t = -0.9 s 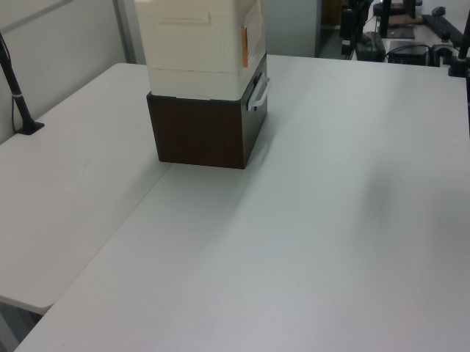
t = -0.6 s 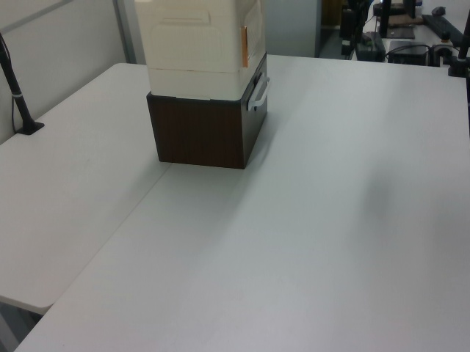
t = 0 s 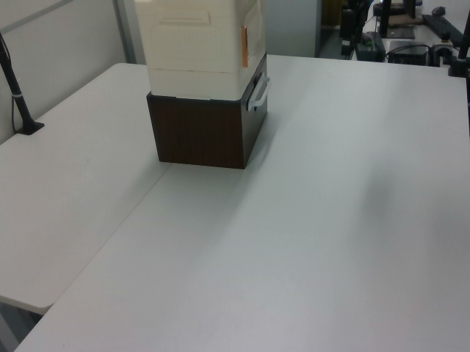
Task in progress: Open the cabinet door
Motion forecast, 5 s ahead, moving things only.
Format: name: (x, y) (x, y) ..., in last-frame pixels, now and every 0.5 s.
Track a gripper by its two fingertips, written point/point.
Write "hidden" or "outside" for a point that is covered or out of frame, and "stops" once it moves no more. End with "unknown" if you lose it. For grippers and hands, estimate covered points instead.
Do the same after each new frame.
gripper: (356, 42)/(347, 54) (356, 42)/(347, 54) (354, 41)/(349, 53) (339, 29)/(334, 42) (306, 24)/(302, 29) (281, 23)/(277, 27) (268, 29)/(262, 34) (252, 32)/(247, 37) (248, 32)/(243, 36) stops

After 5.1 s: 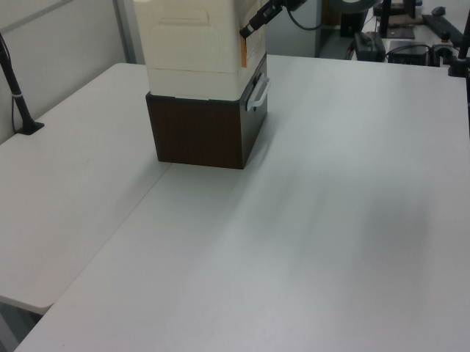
cream cabinet door with orange handle: (251, 29) (254, 30) (257, 30) (267, 28) (282, 23) (295, 17) (303, 12) (306, 10) stops
gripper: (246, 35)/(244, 36) (255, 36)/(253, 37) (261, 36)/(260, 37) (279, 35)/(277, 37) (314, 29)/(307, 35) (347, 16)/(337, 22) (364, 6)/(352, 12) outside outside (375, 10)/(361, 17) (360, 33)/(348, 43)

